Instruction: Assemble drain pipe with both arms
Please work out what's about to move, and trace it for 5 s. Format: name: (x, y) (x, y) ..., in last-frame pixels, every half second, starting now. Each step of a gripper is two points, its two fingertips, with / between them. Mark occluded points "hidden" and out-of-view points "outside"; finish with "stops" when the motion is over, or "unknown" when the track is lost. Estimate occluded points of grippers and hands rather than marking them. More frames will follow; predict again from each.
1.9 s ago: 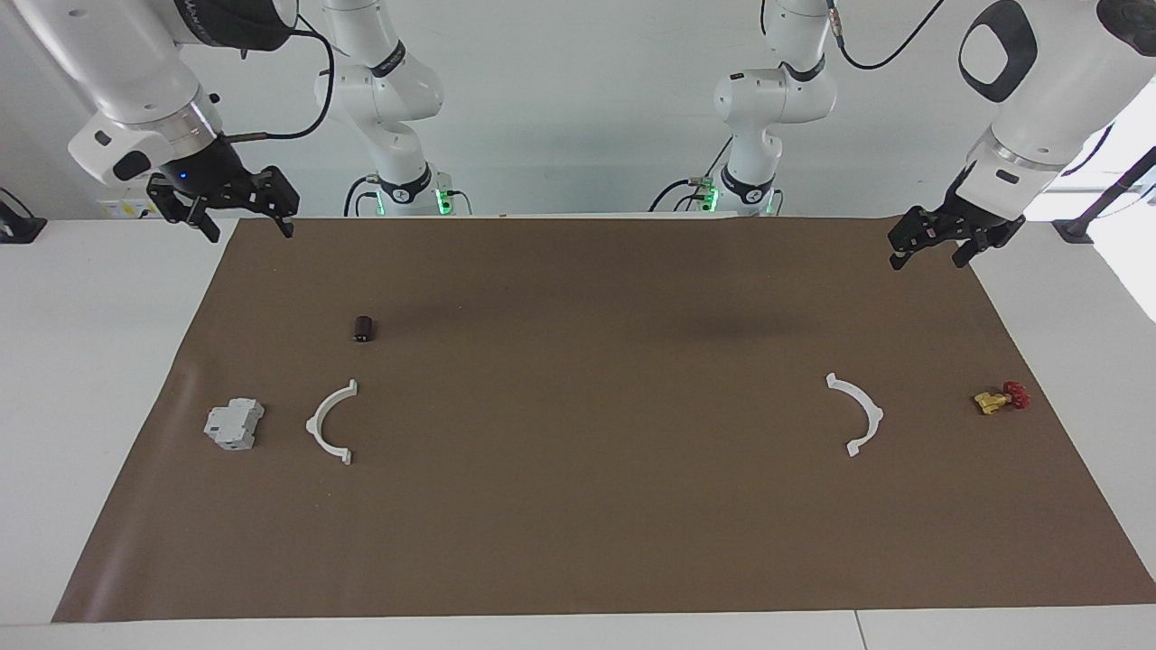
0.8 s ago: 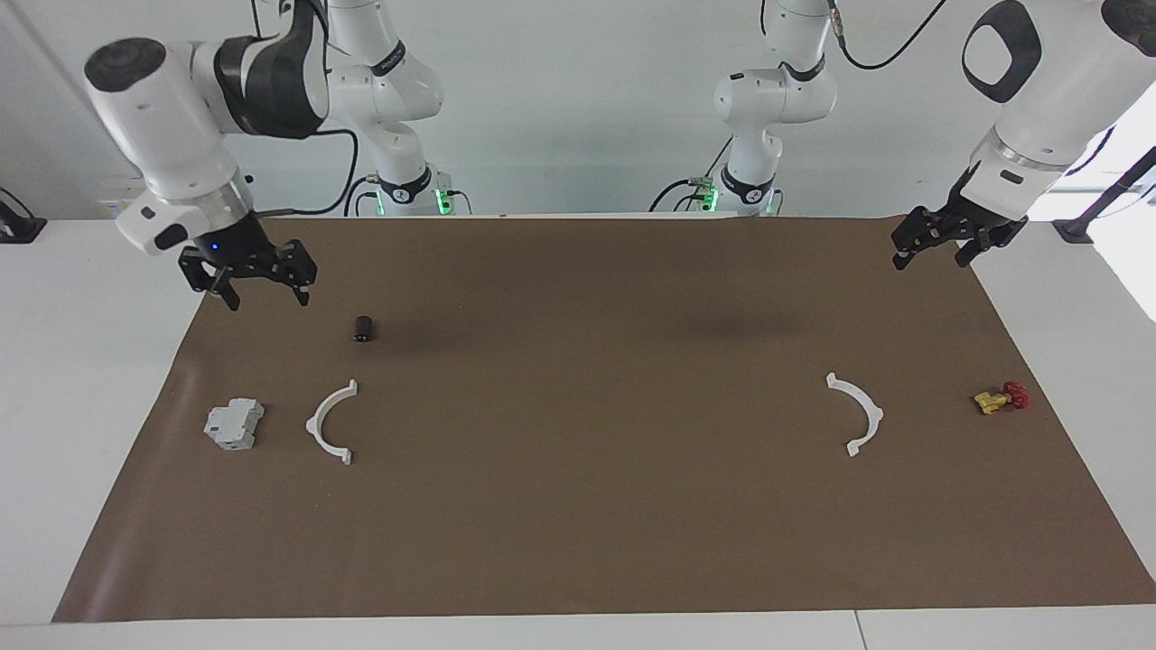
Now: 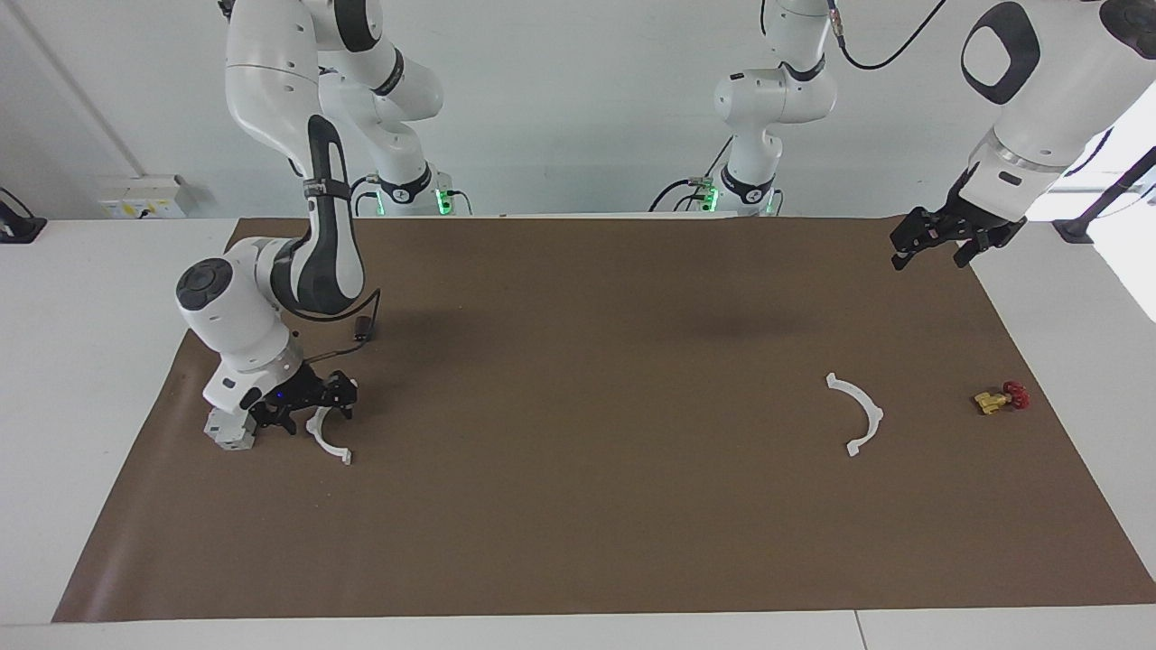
white half-ring pipe clamp: (331, 421) (331, 421) (331, 421) (333, 419) (458, 408) (552, 403) (580, 399) stops
robot's left gripper: (902, 264)/(960, 261) (901, 264)/(959, 260) (904, 266)/(962, 262) (903, 276)/(962, 272) (899, 281)/(957, 278) (898, 317)/(955, 314) (888, 380)/(940, 376) (877, 408)/(926, 404) (881, 416)/(899, 414) (877, 413)/(880, 412) (863, 411)/(898, 407)
robot's right gripper: (294, 429)/(346, 415) (293, 433)/(338, 421) (298, 433)/(330, 424) (311, 431)/(323, 427) (412, 423)/(425, 420) (541, 408)/(552, 407) (558, 406)/(569, 404) (535, 408)/(570, 404) (359, 363)/(422, 365) (253, 248)/(320, 250) (248, 242)/(312, 243)

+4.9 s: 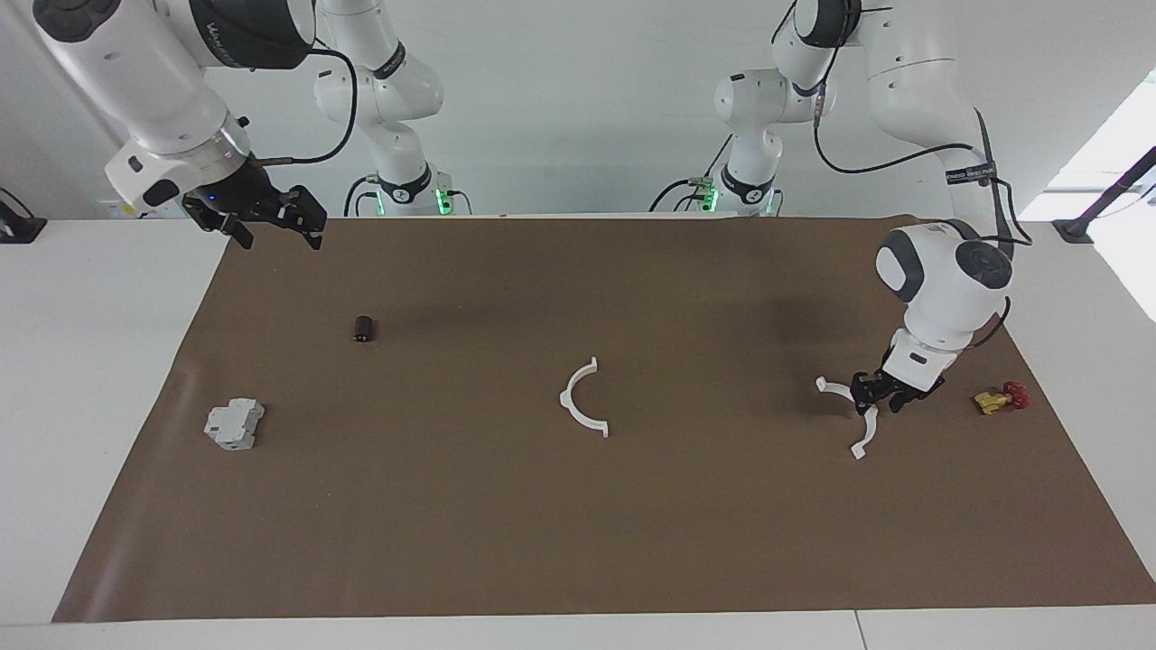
white half-ring pipe clamp: (851, 415) (851, 414) (828, 407) (772, 402) (703, 402) (641, 402) (626, 398) stops
robot's left gripper: (866, 411)/(895, 409) (858, 408)/(887, 405) (858, 408)/(869, 407) (783, 400)/(794, 398) (680, 399)/(691, 397) (652, 400)/(662, 398) (637, 393)/(647, 391) stops
robot's right gripper: (251, 243)/(314, 244) (234, 230)/(299, 231) (234, 238)/(299, 238) stops

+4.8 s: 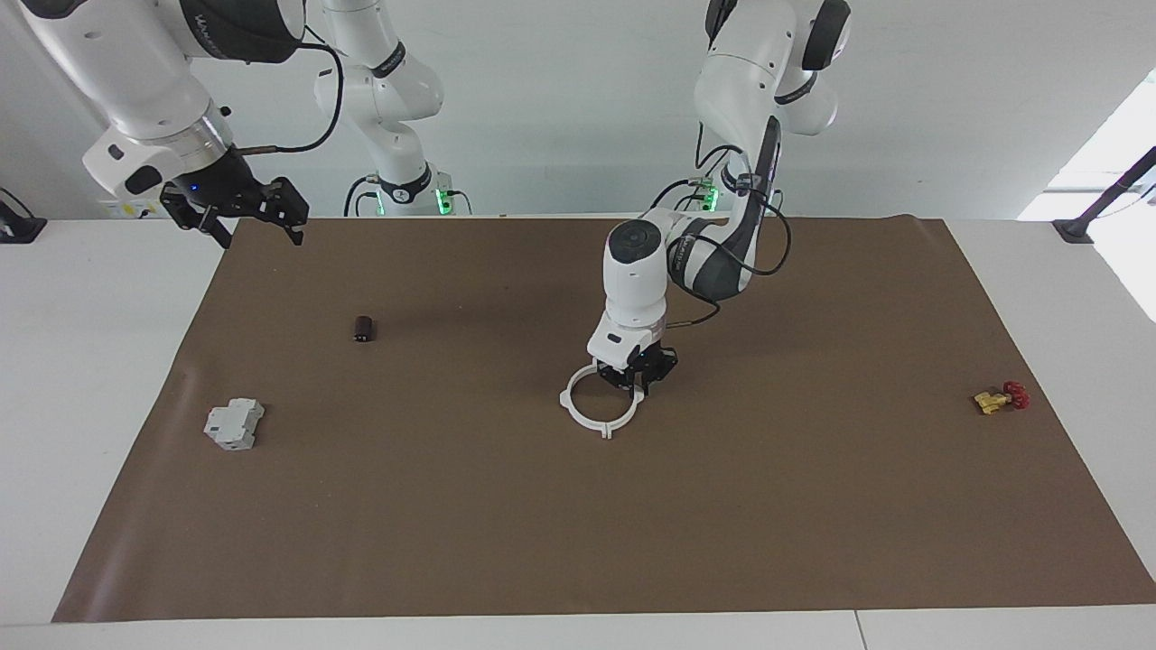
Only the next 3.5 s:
robot's left gripper: (634, 395)/(644, 393) (623, 396)/(649, 390) (673, 399)/(722, 385) (803, 364)/(855, 352) (889, 310)/(943, 300) (932, 259)/(990, 251) (932, 251)/(990, 243) unknown

